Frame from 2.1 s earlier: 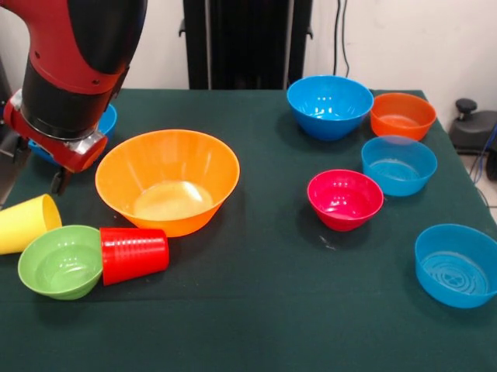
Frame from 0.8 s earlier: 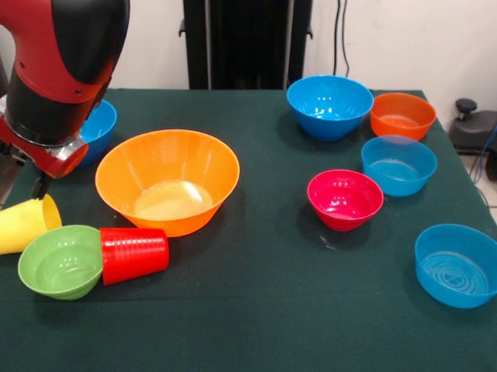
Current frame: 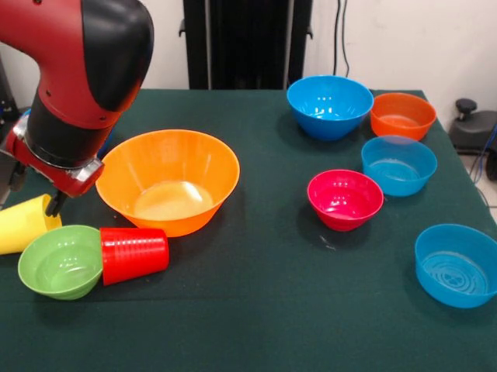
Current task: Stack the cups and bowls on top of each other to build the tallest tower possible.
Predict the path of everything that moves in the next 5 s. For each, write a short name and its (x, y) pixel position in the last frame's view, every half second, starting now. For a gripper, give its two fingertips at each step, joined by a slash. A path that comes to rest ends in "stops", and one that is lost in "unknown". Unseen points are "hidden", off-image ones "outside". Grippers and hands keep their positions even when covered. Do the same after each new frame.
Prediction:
robot gripper: (13, 188)/(51, 215) (16, 193)/(54, 221) (18, 196)/(56, 223) (15, 195)/(53, 222) (4, 188)/(41, 216) (0, 186)/(33, 213) (0, 187)/(36, 214) (4, 189)/(41, 217) (12, 193)/(49, 220) (18, 197)/(54, 222) (24, 199)/(60, 225)

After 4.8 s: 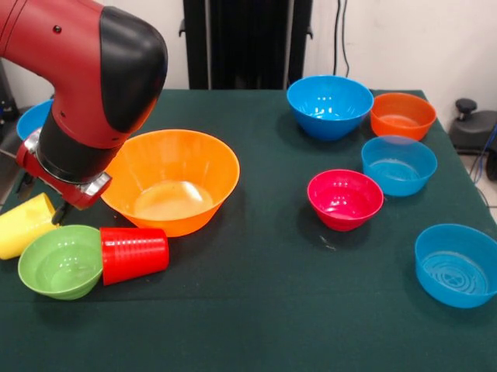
robot gripper: (21, 198)/(57, 224) (27, 200)/(63, 226) (34, 200)/(69, 225) (42, 183)/(76, 208) (42, 162)/(76, 187) (31, 158)/(64, 184) (24, 163)/(58, 189) (24, 167)/(58, 193) (28, 171)/(62, 196) (26, 176)/(59, 201) (14, 180)/(48, 205)

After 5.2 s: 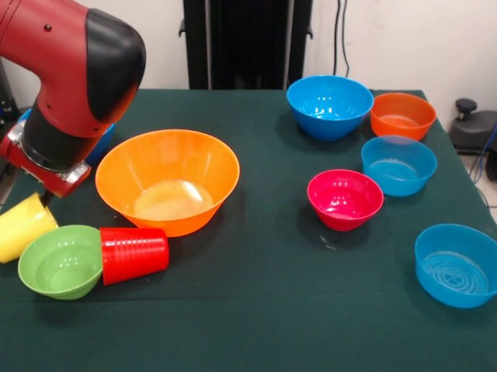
yellow cup: (22, 229) (16, 231) (13, 232) (8, 231) (6, 231) (12, 235) (13, 239) (6, 242) (13, 249) (29, 257) (47, 264)
green bowl: (62, 262) (62, 262) (63, 263) (68, 268) (68, 268) (68, 268) (73, 275) stops
red ribbed cup: (133, 254) (133, 254) (133, 254) (140, 256) (140, 256) (140, 256) (143, 259) stops
robot gripper: (7, 182)/(42, 207) (0, 184)/(27, 210) (0, 189)/(16, 214) (0, 208)/(2, 213) (0, 208)/(2, 213) (0, 209)/(4, 215) (0, 212)/(4, 218) (0, 215)/(0, 220) (0, 220)/(6, 225) (11, 225)/(21, 231) (29, 229)/(40, 236)

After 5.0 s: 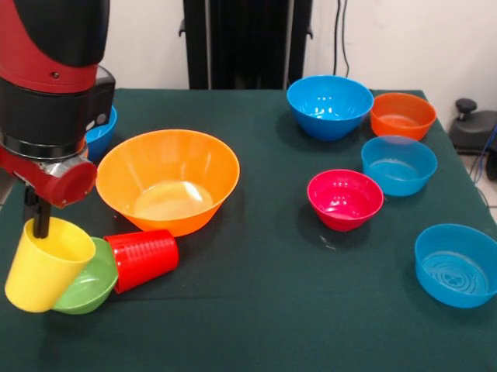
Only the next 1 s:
yellow cup: (47, 264) (70, 281) (82, 290)
robot gripper: (29, 229)/(40, 236) (48, 243)/(61, 252) (60, 250)/(73, 260)

